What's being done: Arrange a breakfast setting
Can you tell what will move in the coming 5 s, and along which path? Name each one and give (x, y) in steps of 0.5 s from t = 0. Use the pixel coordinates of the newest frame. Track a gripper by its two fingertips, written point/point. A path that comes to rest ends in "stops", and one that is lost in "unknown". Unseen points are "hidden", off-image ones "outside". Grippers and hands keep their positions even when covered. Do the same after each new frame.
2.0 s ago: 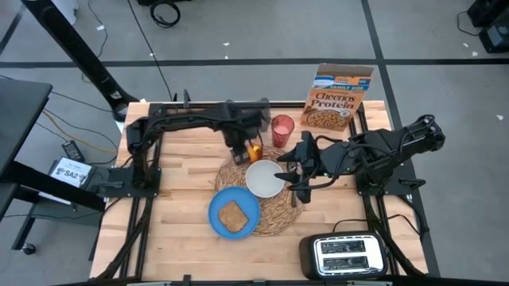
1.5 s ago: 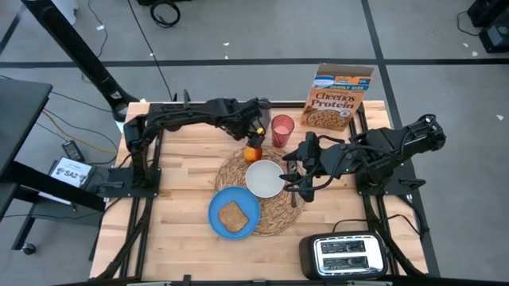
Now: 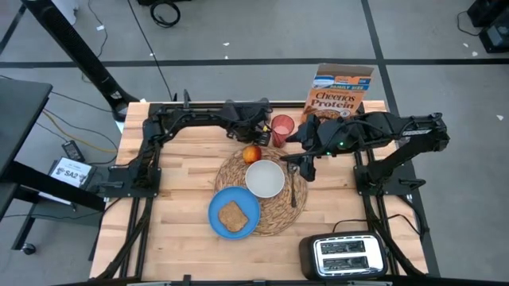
red apple: (251, 154) (251, 156) (250, 154) (245, 158) (240, 161) (235, 164) stops
robot's left gripper: (252, 142)/(258, 143) (254, 144)/(256, 144) (254, 139)/(254, 139) (244, 141)/(245, 141) (236, 144)/(237, 145) (239, 149)/(240, 150) (239, 146)/(240, 146) (241, 151)/(242, 151) (240, 151)/(242, 153) (239, 153)/(242, 154) (238, 153)/(244, 157)

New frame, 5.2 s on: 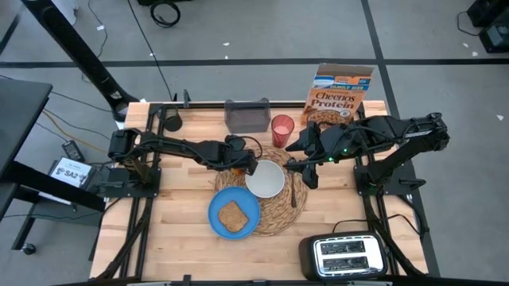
orange Cheerios cereal box: (336, 97) (336, 97) (336, 97) (336, 97) (336, 97) (336, 97) (337, 99) (338, 105) (343, 100) (348, 91) (350, 79)
robot's left gripper: (237, 153)/(245, 158) (236, 151)/(245, 155) (236, 150)/(245, 154) (242, 145)/(251, 150) (244, 160)/(244, 173) (238, 165)/(237, 180) (241, 141)/(243, 154) (240, 137)/(243, 154) (247, 116)/(251, 132) (262, 116)/(268, 129) (260, 106)/(267, 118)
robot's right gripper: (283, 167)/(285, 151) (283, 167)/(285, 151) (282, 165)/(285, 149) (300, 115)/(308, 100) (322, 86)/(332, 67) (322, 96)/(327, 82) (332, 97)/(333, 93) (341, 96)/(341, 96) (343, 105)/(343, 105) (355, 86)/(355, 86) (367, 71)/(367, 71)

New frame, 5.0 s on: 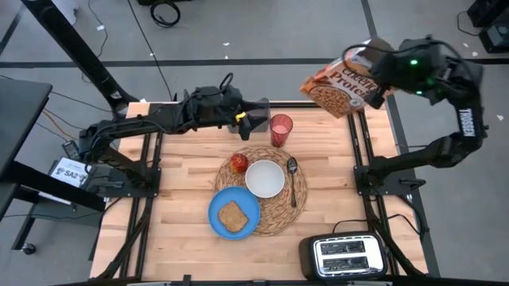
orange Cheerios cereal box: (350, 79) (336, 106) (328, 124) (325, 124) (318, 128) (310, 132) (303, 134) (298, 122) (229, 63) (183, 33) (207, 33)
robot's left gripper: (260, 106)/(267, 118) (264, 108)/(271, 121) (276, 127)/(280, 145) (278, 131)/(282, 145) (278, 131)/(282, 146) (275, 128)/(280, 146) (278, 138)/(280, 155) (273, 132)/(274, 146) (227, 78)/(229, 95) (198, 51)/(199, 68) (217, 54)/(218, 69)
robot's right gripper: (367, 71)/(367, 71) (365, 93)/(365, 93) (351, 113)/(351, 113) (342, 118)/(342, 118) (336, 122)/(336, 122) (327, 130)/(327, 130) (319, 128)/(319, 128) (320, 108)/(318, 97) (333, 86)/(337, 57) (268, 91)/(269, 67) (251, 81)/(248, 56)

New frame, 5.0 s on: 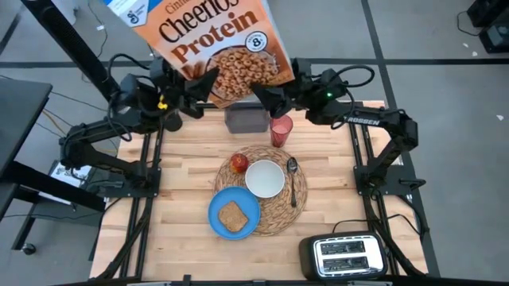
orange Cheerios cereal box: (207, 33) (200, 33) (221, 29) (265, 51) (297, 92) (317, 133) (320, 150) (313, 157) stops
robot's left gripper: (217, 54)/(218, 69) (227, 57)/(229, 76) (225, 79)/(225, 101) (200, 97)/(196, 116) (183, 91)/(175, 110) (184, 99)/(176, 117) (184, 96)/(179, 117) (193, 123)/(183, 147) (194, 134)/(186, 156) (191, 139)/(186, 159) (191, 138)/(187, 158)
robot's right gripper: (251, 81)/(248, 56) (251, 76)/(248, 57) (267, 67)/(262, 47) (308, 77)/(302, 58) (336, 118)/(329, 102) (354, 149)/(349, 135) (353, 161)/(350, 147) (345, 162)/(342, 150) (343, 162)/(340, 150) (344, 160)/(341, 147) (346, 159)/(342, 145)

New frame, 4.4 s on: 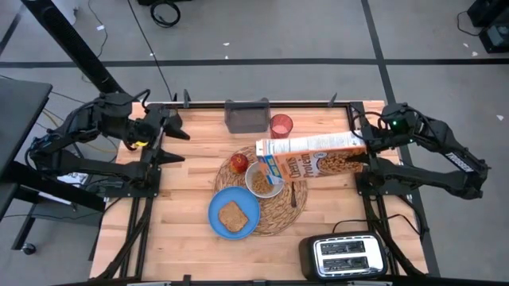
orange Cheerios cereal box: (311, 157) (310, 158) (310, 158) (309, 159) (311, 156) (313, 156) (318, 157) (327, 154) (337, 132) (364, 85) (344, 56)
robot's left gripper: (192, 139)/(185, 159) (192, 138)/(187, 158) (190, 138)/(187, 159) (190, 138)/(187, 159) (190, 138)/(187, 159) (191, 137)/(188, 158) (195, 127)/(191, 149) (201, 119)/(201, 136) (204, 113)/(200, 120) (225, 107)/(221, 119) (251, 94)/(249, 118)
robot's right gripper: (344, 160)/(341, 147) (346, 160)/(343, 146) (345, 159)/(341, 146) (343, 160)/(339, 146) (346, 159)/(342, 145) (347, 158)/(344, 144) (351, 162)/(348, 149) (358, 163)/(355, 150) (373, 151)/(367, 139) (398, 119)/(385, 106) (364, 91)/(348, 80)

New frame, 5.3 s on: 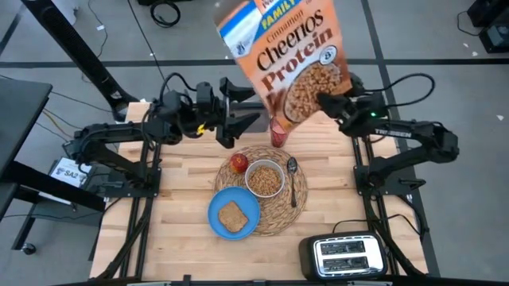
orange Cheerios cereal box: (289, 54) (253, 49) (234, 49) (241, 60) (260, 78) (276, 87) (289, 84) (308, 90) (328, 96) (337, 96) (340, 91)
robot's left gripper: (258, 90)/(259, 114) (252, 72)/(256, 91) (248, 73)/(249, 84) (241, 89)/(242, 102) (256, 105)/(257, 117) (263, 110)/(265, 122) (236, 101)/(240, 118) (206, 98)/(211, 112) (212, 99)/(218, 112) (215, 100)/(220, 113) (217, 107)/(221, 121)
robot's right gripper: (318, 90)/(306, 79) (282, 90)/(280, 76) (275, 96)/(276, 78) (296, 107)/(295, 86) (292, 117)/(290, 95) (285, 116)/(282, 102) (296, 106)/(296, 98) (326, 106)/(332, 102) (337, 112)/(344, 110) (335, 113)/(343, 112) (330, 116)/(345, 112)

